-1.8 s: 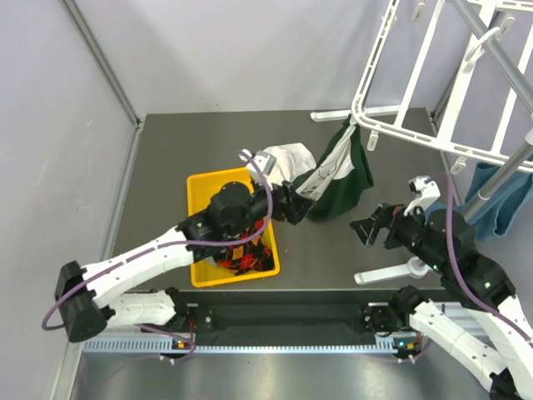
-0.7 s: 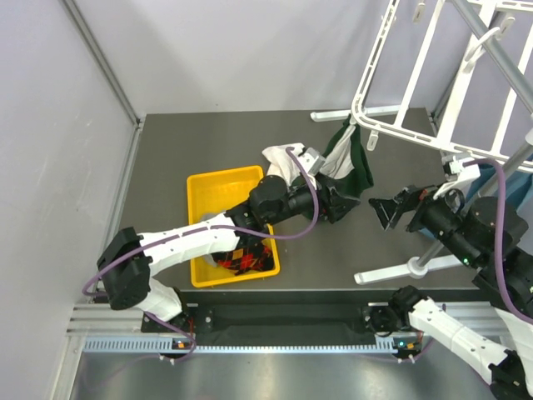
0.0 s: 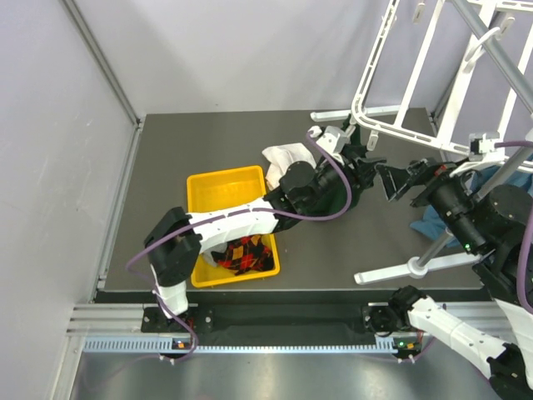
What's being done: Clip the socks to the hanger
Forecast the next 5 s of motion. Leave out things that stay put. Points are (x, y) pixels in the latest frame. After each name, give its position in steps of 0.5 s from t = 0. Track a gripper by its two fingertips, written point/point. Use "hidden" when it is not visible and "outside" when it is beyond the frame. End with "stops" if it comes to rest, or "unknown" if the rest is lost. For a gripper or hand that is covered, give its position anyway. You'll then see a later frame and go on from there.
robot's left gripper: (368, 147)/(384, 158) (373, 144)/(384, 151) (380, 147)/(382, 149) (375, 145)/(388, 156) (376, 146)/(385, 153) (379, 144)/(379, 144) (375, 154)/(376, 155) (365, 146)/(375, 154) (373, 145)/(380, 151) (375, 144)/(380, 148) (374, 148)/(378, 152)
robot's right gripper: (377, 162)/(409, 159) (371, 154)/(402, 153) (363, 151)/(392, 151) (363, 146)/(384, 147) (367, 146)/(383, 147) (367, 142)/(383, 144) (370, 141)/(389, 145) (385, 140)/(403, 146) (377, 140)/(396, 144) (366, 141)/(384, 144) (363, 135)/(378, 138)

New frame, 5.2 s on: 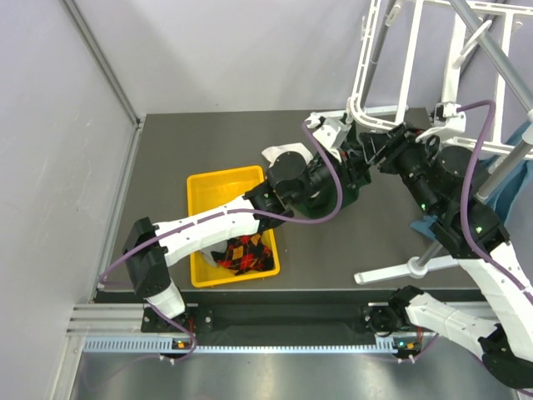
robot's left gripper: (375, 149)/(380, 153) (375, 150)/(379, 153) (345, 152)/(364, 167) (327, 150)/(352, 169) (348, 142)/(374, 159) (362, 139)/(374, 146) (367, 143)/(370, 145) (365, 143)/(369, 145) (339, 144)/(363, 155) (234, 196)/(252, 198) (216, 225)/(229, 224)
robot's right gripper: (363, 132)/(376, 134) (370, 128)/(376, 129) (368, 127)/(374, 129) (368, 129)/(374, 131) (369, 130)/(374, 132) (372, 130)/(377, 133) (371, 130)/(381, 135) (376, 132)/(376, 132) (375, 132)/(375, 132) (374, 135)/(374, 135) (375, 136)/(375, 136)

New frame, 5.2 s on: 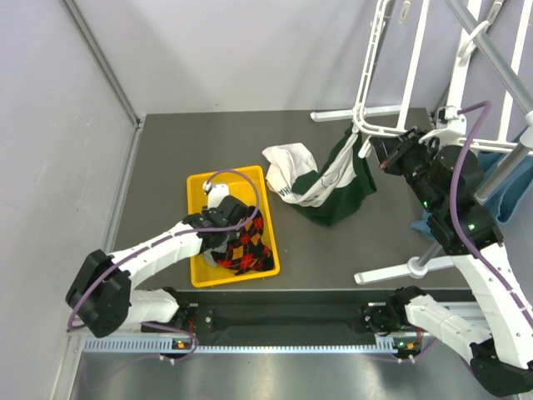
grey sock with white stripes: (221, 238) (221, 238) (221, 238) (221, 238) (221, 238) (221, 238) (221, 236) (264, 225) (309, 209) (342, 192) (340, 188)
robot's left gripper: (216, 229)/(226, 228) (222, 225)/(227, 224) (226, 216)/(226, 216) (221, 215)/(233, 213) (224, 223)/(238, 222) (229, 219)/(236, 218) (233, 215)/(233, 215) (279, 207)/(279, 207) (324, 195)/(324, 195) (345, 179)/(345, 179) (349, 174)/(349, 174)

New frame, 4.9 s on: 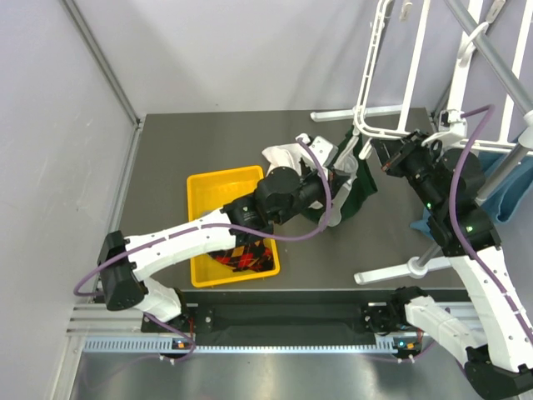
grey sock with white stripes: (340, 188) (343, 187) (346, 185) (348, 183) (350, 175) (336, 161) (338, 146) (342, 142) stops
white clip hanger frame: (461, 62) (461, 62) (461, 63) (461, 63) (464, 64) (463, 66) (467, 71) (464, 73) stops
white hanger clip: (366, 149) (366, 149) (365, 149) (365, 149) (368, 141) (357, 123) (360, 101) stops
robot's left gripper: (348, 174)/(348, 174) (354, 172)/(354, 172) (357, 168)/(357, 168) (360, 165)/(360, 165) (354, 160)/(354, 160) (342, 128)/(342, 128) (307, 90)/(321, 92) (322, 110)/(340, 121) (385, 152)/(404, 176) (400, 140)/(420, 163) (418, 142)/(422, 147)
robot's right gripper: (375, 140)/(375, 140) (375, 140)/(375, 140) (374, 140)/(374, 140) (374, 140)/(375, 141) (360, 151)/(384, 157) (374, 159)/(402, 154) (376, 154)/(402, 145) (383, 146)/(414, 141) (395, 140)/(428, 137) (400, 148)/(432, 145) (398, 150)/(430, 148)

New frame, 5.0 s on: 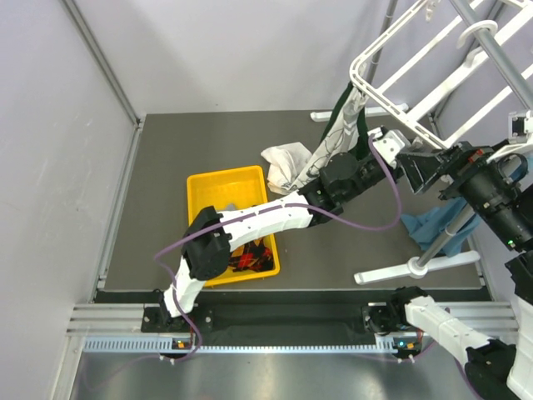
white clip hanger frame: (462, 73) (460, 74) (456, 77) (449, 74) (448, 71) (447, 70) (448, 69) (451, 69) (452, 69) (448, 68) (448, 68)
white hanger clip: (416, 144) (414, 146) (407, 147) (408, 138) (411, 134) (411, 133) (410, 132) (411, 136) (411, 140) (408, 144) (406, 145)
robot's left gripper: (417, 141)/(423, 147) (416, 155)/(420, 160) (413, 165)/(417, 170) (410, 145)/(414, 149) (415, 141)/(419, 146) (415, 143)/(419, 148) (415, 140)/(418, 145) (401, 139)/(415, 159) (296, 138)/(316, 150) (220, 208)/(239, 203) (201, 230)/(213, 221)
robot's right gripper: (398, 150)/(430, 147) (395, 147)/(413, 146) (391, 147)/(411, 148) (397, 151)/(421, 154) (408, 139)/(427, 146) (409, 131)/(423, 139) (412, 126)/(419, 130) (420, 128)/(420, 128) (421, 129)/(421, 130) (416, 134)/(417, 134) (415, 136)/(415, 136)

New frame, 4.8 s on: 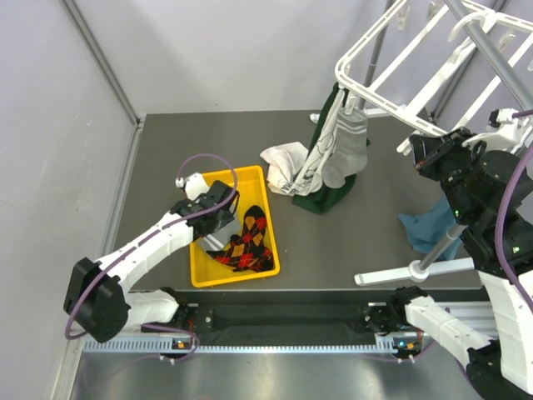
grey sock with white stripes: (219, 227) (220, 226) (221, 226) (224, 220) (261, 208) (340, 206) (363, 188) (373, 185) (374, 184) (373, 179) (373, 179)
white hanger clip: (406, 145) (406, 146) (405, 147) (405, 147) (404, 147) (401, 147) (397, 146) stops
robot's left gripper: (208, 224)/(222, 216) (206, 242)/(215, 234) (208, 242)/(212, 238) (210, 226)/(211, 226) (254, 186)/(255, 187) (331, 191)/(332, 191) (363, 175)/(363, 175) (377, 168)/(377, 168) (378, 164)/(378, 164) stops
robot's right gripper: (415, 135)/(415, 135) (415, 136)/(416, 136) (413, 137)/(414, 137) (413, 137)/(413, 137) (411, 137)/(412, 137) (408, 137)/(408, 137) (403, 137)/(404, 137) stops

